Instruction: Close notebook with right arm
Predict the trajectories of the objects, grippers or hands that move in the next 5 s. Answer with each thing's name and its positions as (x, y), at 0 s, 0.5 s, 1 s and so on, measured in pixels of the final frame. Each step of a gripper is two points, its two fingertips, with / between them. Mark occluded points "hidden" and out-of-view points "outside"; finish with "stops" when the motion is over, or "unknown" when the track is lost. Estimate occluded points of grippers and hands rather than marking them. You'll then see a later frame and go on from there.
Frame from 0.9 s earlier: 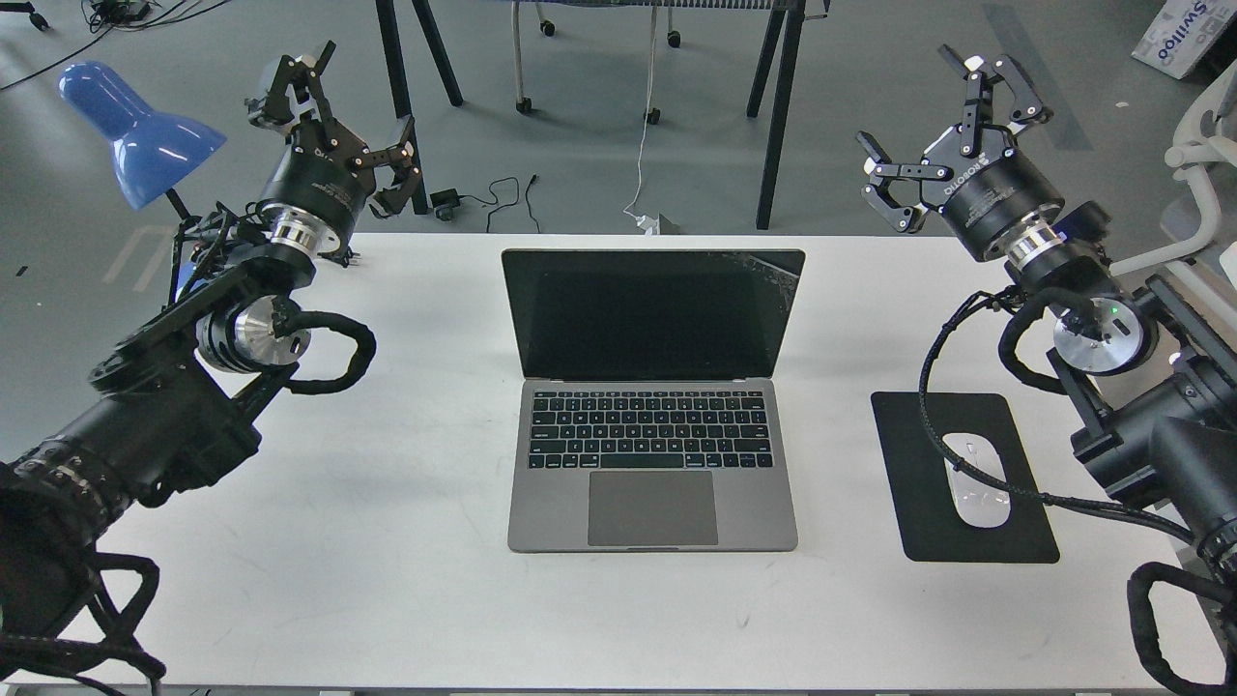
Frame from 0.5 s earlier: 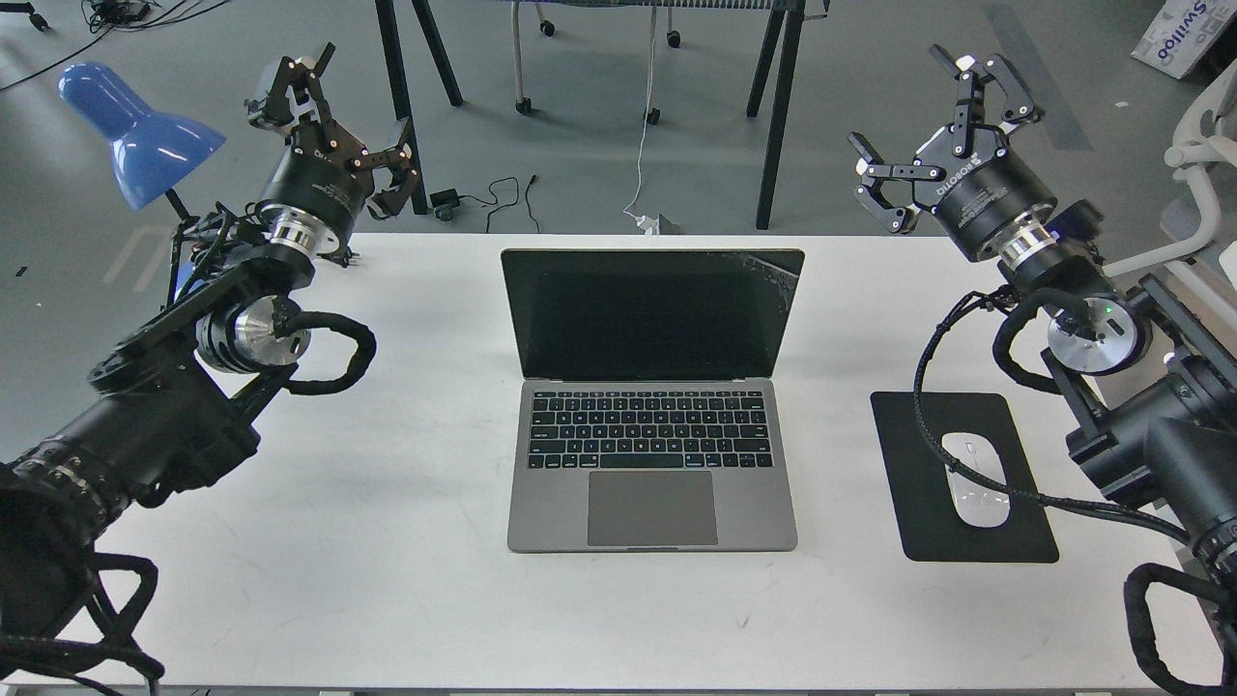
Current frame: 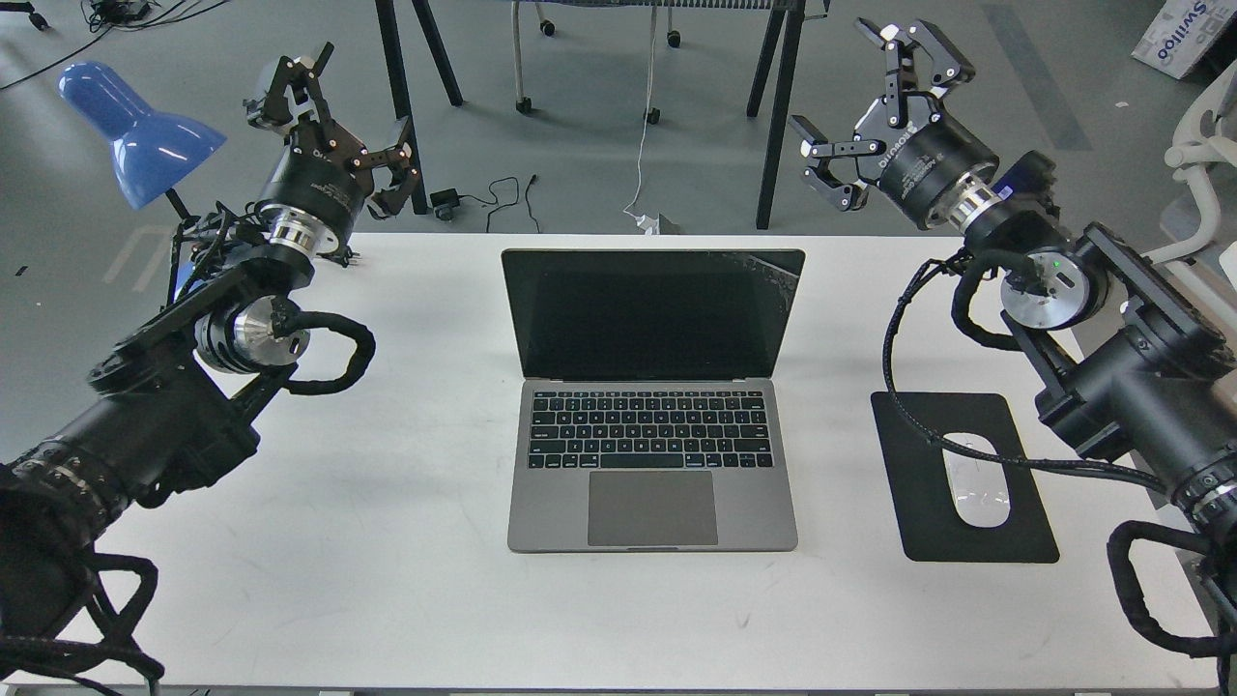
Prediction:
grey laptop: (653, 398) (653, 398) (653, 398) (653, 410) (653, 424) (653, 448) (653, 462) stops
robot's right gripper: (853, 21)/(794, 112) (795, 12)/(760, 106) (751, 57)/(728, 144) (719, 93)/(709, 177) (681, 148)/(689, 228) (648, 234)/(672, 308) (652, 345)/(687, 410) (685, 407)/(726, 464) (703, 413)/(744, 469) (725, 219)/(744, 291) outside/(859, 52)

